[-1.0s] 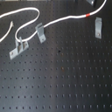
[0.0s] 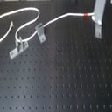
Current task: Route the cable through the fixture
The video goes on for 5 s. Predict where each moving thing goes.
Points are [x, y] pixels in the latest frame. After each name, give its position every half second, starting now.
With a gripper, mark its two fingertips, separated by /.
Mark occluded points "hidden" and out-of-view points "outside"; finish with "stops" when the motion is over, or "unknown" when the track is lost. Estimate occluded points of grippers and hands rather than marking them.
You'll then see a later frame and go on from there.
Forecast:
white cable with red band: [45, 25] [45, 25] [45, 24] [45, 23] [45, 23] [45, 22] [45, 21] [45, 20] [45, 20] [45, 19] [45, 19]
robot gripper: outside outside [110, 9]/[110, 7] [107, 11]/[108, 9] [104, 14]/[106, 12] [100, 16]/[102, 14] [98, 16]/[100, 14] [97, 17]/[99, 15] [94, 19]/[96, 17] [92, 20]/[94, 18] [89, 21]/[91, 19]

